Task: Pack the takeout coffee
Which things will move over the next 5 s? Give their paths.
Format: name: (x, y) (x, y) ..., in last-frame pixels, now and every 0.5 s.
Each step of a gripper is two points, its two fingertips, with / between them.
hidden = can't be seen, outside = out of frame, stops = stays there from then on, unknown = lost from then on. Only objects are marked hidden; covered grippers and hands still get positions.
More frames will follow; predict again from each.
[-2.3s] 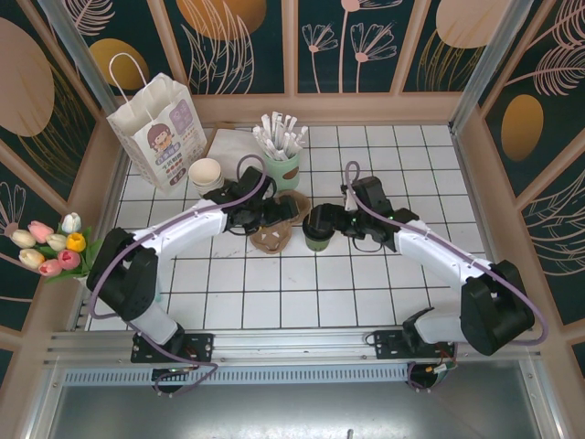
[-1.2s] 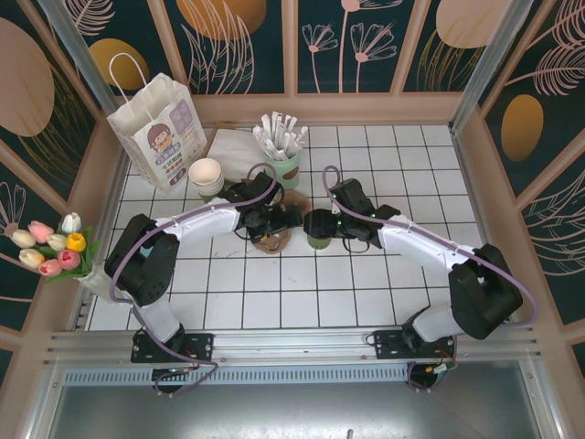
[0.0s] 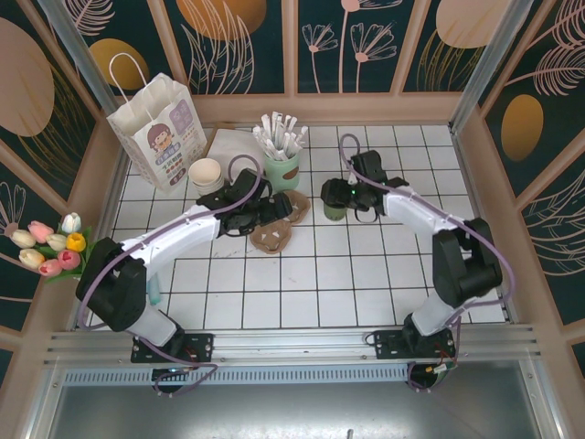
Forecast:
green coffee cup with black lid: (335, 200) (326, 174) (321, 162) stops
white printed paper bag: (161, 134) (161, 134) (161, 134) (161, 134) (161, 134) (161, 134) (161, 134) (161, 134) (161, 134) (159, 133) (152, 123)
robot's left gripper: (257, 220)/(285, 209) (248, 225)/(276, 211) (246, 232)/(273, 218) (245, 235)/(272, 220) (245, 235)/(272, 220) (245, 235)/(272, 220) (206, 173)/(236, 154) (120, 143)/(144, 112) (114, 140)/(129, 118) (123, 130)/(123, 130) (105, 107)/(105, 106)
robot's right gripper: (327, 195)/(348, 200) (317, 167)/(337, 172) (311, 155)/(331, 160) (310, 156)/(334, 161) (311, 153)/(336, 158) (312, 151)/(339, 157) (330, 143)/(360, 148) (314, 175)/(344, 168) (319, 179)/(349, 170) (295, 215)/(318, 196) (279, 224)/(297, 205)

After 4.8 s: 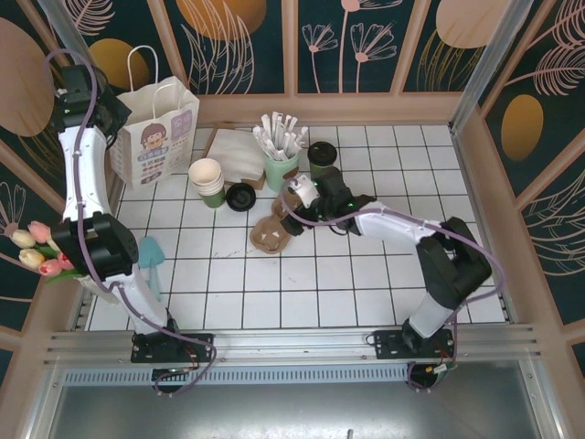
brown pulp cup carrier: (281, 222) (281, 222) (282, 220) (289, 220) (315, 226) (340, 226) (353, 223) (355, 222) (355, 222) (356, 227) (361, 228)
white printed paper bag: (154, 133) (149, 108) (158, 109) (169, 123) (203, 177) (249, 221) (274, 219) (272, 218) (271, 218) (271, 218) (277, 214)
robot's left gripper: (115, 119)/(115, 119) (97, 97)/(97, 96) (96, 77)/(96, 76) (107, 103)/(108, 103) (138, 162)/(138, 162) (203, 205)/(203, 204) (240, 208)/(250, 199) (220, 168)/(255, 167) (241, 162)/(262, 186) (261, 180)/(266, 187) (256, 182)/(256, 183)
robot's right gripper: (285, 221)/(305, 200) (275, 230)/(290, 213) (278, 230)/(290, 217) (286, 226)/(293, 220) (321, 232)/(329, 228) (335, 232)/(344, 229) (349, 227)/(359, 225) (348, 224)/(358, 222) (348, 224)/(357, 222) (346, 228)/(360, 224) (342, 224)/(362, 221)

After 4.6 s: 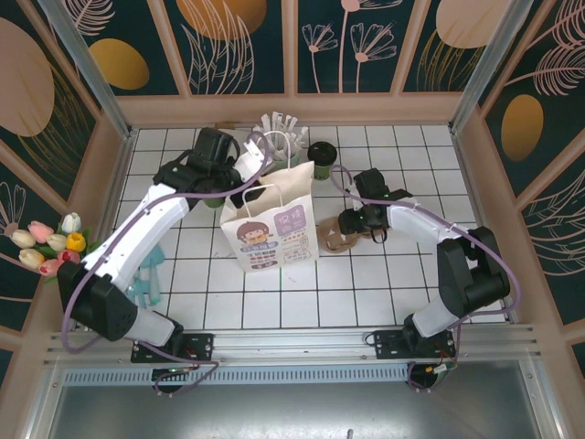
brown pulp cup carrier: (356, 229) (362, 227) (365, 227) (360, 226) (378, 210) (375, 161) (332, 146) (306, 155) (301, 172) (295, 185) (294, 194)
white printed paper bag: (271, 218) (278, 213) (281, 212) (277, 214) (278, 219) (287, 225) (292, 218) stops
robot's left gripper: (259, 183)/(263, 187) (256, 183)/(256, 184) (256, 189)/(260, 190) (255, 191)/(259, 193) (255, 192)/(256, 193) (265, 196)/(265, 197) (268, 188)/(269, 189) (268, 187)/(269, 188) (270, 186)/(271, 188) (269, 185)/(271, 187) (265, 180)/(267, 182)
robot's right gripper: (345, 226)/(361, 223) (344, 224)/(365, 221) (350, 226)/(368, 226) (352, 227)/(362, 226) (374, 212)/(380, 213) (372, 160)/(377, 161) (330, 138)/(333, 139) (303, 148)/(306, 149) (304, 169)/(307, 171) (302, 183)/(306, 184) (303, 196)/(307, 196)

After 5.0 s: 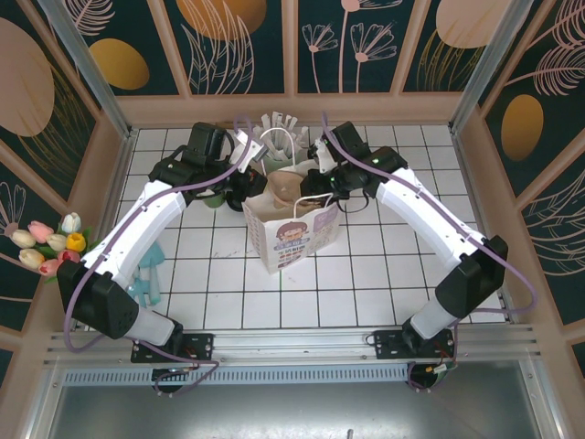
brown pulp cup carrier: (294, 194) (292, 200) (287, 200) (284, 198) (284, 197) (282, 193) (280, 191) (282, 195) (282, 197) (281, 201) (278, 204)
white printed paper bag: (292, 217) (292, 215) (292, 213) (292, 213) (292, 213) (290, 212) (287, 209) (286, 209) (285, 209) (284, 208) (281, 206)
robot's left gripper: (265, 180)/(267, 182) (259, 172)/(263, 174) (272, 170)/(272, 170) (264, 165)/(274, 175) (267, 176)/(278, 204) (303, 216)/(303, 218) (314, 226)/(314, 227) (301, 207)/(299, 238) (244, 128)/(273, 145) (259, 135)/(260, 135) (260, 136)/(260, 136)
robot's right gripper: (303, 196)/(307, 196) (305, 204)/(309, 204) (293, 201)/(298, 201) (292, 200)/(297, 199) (293, 197)/(297, 197) (289, 191)/(293, 191) (282, 190)/(285, 191) (288, 198)/(291, 198) (289, 196)/(292, 196) (289, 201)/(292, 201) (283, 205)/(286, 205)

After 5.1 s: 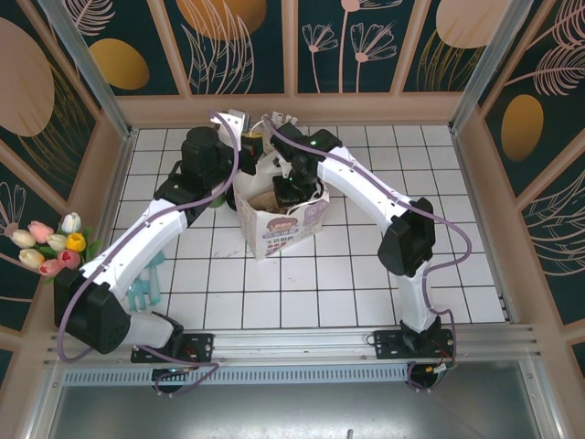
brown pulp cup carrier: (278, 205) (278, 205) (278, 205) hidden hidden hidden hidden (278, 204) (278, 203) (283, 206) (290, 209)
robot's left gripper: (261, 137)/(261, 137) (246, 140)/(267, 154) (284, 191)/(294, 213) (301, 211)/(307, 232) (311, 215)/(316, 236) (318, 216)/(320, 239) (287, 193)/(294, 229) (231, 147)/(261, 161) (239, 140)/(243, 141) (248, 124)/(249, 124) (257, 127)/(257, 127)

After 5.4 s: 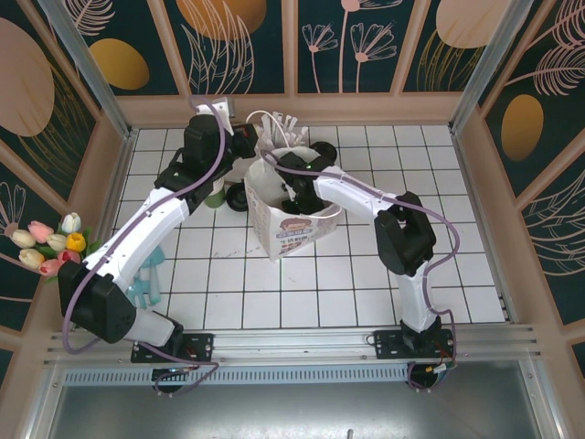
robot's right gripper: (298, 224)/(301, 223) (299, 226)/(302, 226) (299, 228)/(302, 227) (295, 230)/(307, 226) (282, 217)/(303, 211) (299, 218)/(299, 218) (302, 223)/(303, 223) (297, 228)/(298, 228) (306, 239)/(308, 238) (305, 231)/(308, 229) (296, 223)/(306, 218)

